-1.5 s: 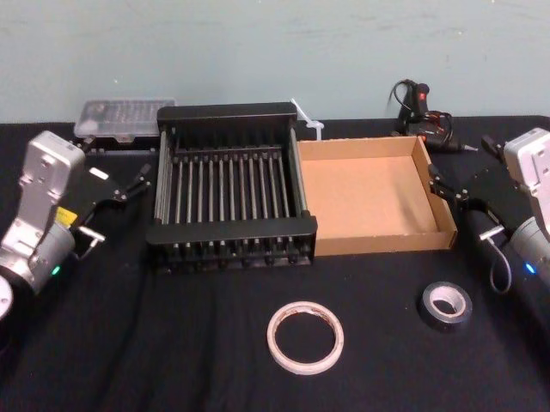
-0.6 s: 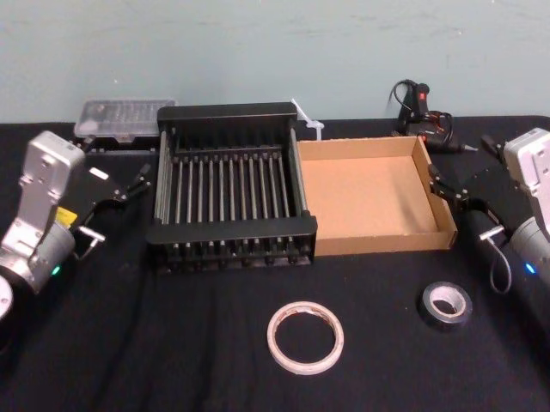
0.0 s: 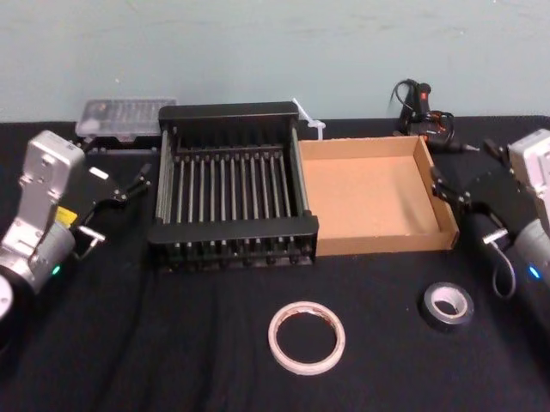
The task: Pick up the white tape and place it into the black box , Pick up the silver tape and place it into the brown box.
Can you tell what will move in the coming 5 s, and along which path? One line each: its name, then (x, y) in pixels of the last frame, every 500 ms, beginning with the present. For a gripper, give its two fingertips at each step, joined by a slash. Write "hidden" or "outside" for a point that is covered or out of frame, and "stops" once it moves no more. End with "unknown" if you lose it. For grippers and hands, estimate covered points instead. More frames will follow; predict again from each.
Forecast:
robot's right gripper: (437, 167)/(487, 142) (445, 191)/(495, 167) (455, 233)/(505, 205) (460, 273)/(508, 249) (455, 292)/(501, 270) (450, 300)/(495, 279) (445, 300)/(490, 279) (448, 299)/(488, 280) (450, 298)/(486, 281) (454, 294)/(481, 282) (463, 289)/(470, 286)

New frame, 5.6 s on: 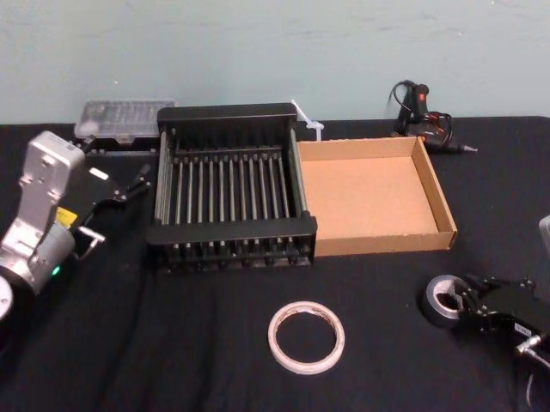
silver tape roll: (447, 300) (448, 276) (448, 251) (442, 236) (423, 216) (392, 192) (354, 176) (319, 162) (292, 159) (278, 158) (274, 158)
robot's right gripper: (461, 285)/(468, 281) (464, 258)/(471, 254) (464, 234)/(471, 231) (458, 223)/(466, 219) (435, 204)/(443, 201) (409, 173)/(416, 170) (366, 156)/(373, 153) (330, 146)/(337, 143) (300, 143)/(307, 140) (285, 142)/(292, 138) (287, 142)/(294, 138)

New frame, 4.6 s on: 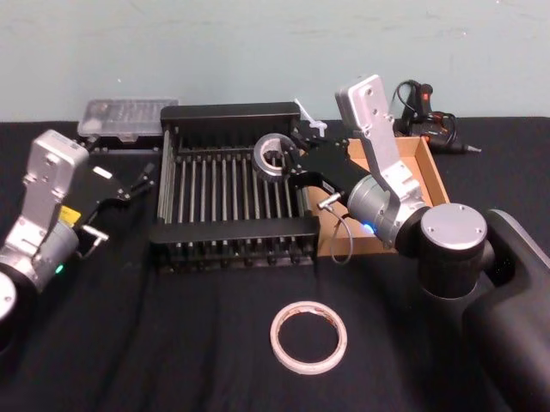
silver tape roll: (275, 158) (274, 158) (273, 158) (273, 158) (263, 162) (237, 174) (211, 185) (200, 190) stops
robot's right gripper: (286, 142)/(293, 138) (287, 142)/(294, 138) (287, 142)/(294, 138) (287, 142)/(294, 138) (287, 142)/(294, 138) (281, 143)/(297, 135) (270, 148)/(307, 130) (268, 151)/(312, 128) (282, 154)/(327, 133) (295, 166)/(340, 146) (318, 173)/(364, 154)

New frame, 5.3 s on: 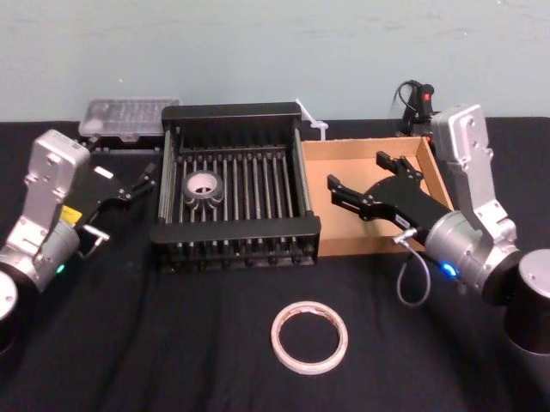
robot's right gripper: (330, 178)/(376, 158) (347, 184)/(393, 166) (348, 183)/(394, 165) (347, 183)/(393, 165) (347, 183)/(393, 165) (347, 183)/(393, 165) (347, 183)/(393, 165) (347, 183)/(393, 165) (338, 194)/(384, 172) (355, 228)/(403, 203) (350, 274)/(396, 246)

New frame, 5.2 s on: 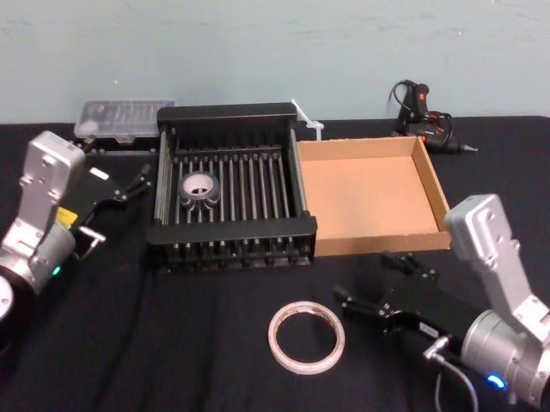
white tape roll: (307, 338) (307, 338) (307, 338) (307, 338) (307, 338) (307, 338) (307, 338) (309, 338) (315, 340) (311, 333) (308, 314)
robot's right gripper: (339, 289)/(384, 259) (316, 311)/(357, 276) (313, 318)/(353, 285) (313, 322)/(353, 289) (314, 326)/(354, 292) (314, 329)/(352, 294) (314, 330)/(353, 295) (321, 322)/(345, 301) (332, 315)/(338, 309) (329, 308)/(334, 303) (328, 288)/(333, 284)

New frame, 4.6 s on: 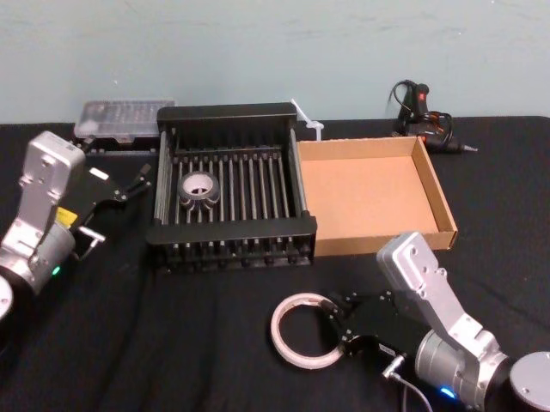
white tape roll: (309, 330) (308, 310) (318, 277) (332, 244) (357, 214) (361, 200) (365, 187) (368, 178) (366, 190) (364, 202) (363, 209)
robot's right gripper: (329, 304)/(333, 300) (329, 282)/(333, 278) (336, 252)/(341, 248) (358, 223)/(364, 220) (387, 193)/(393, 191) (398, 177)/(404, 176) (395, 166)/(401, 165) (391, 162)/(397, 161) (388, 162)/(399, 160) (377, 164)/(408, 156) (369, 163)/(416, 152)

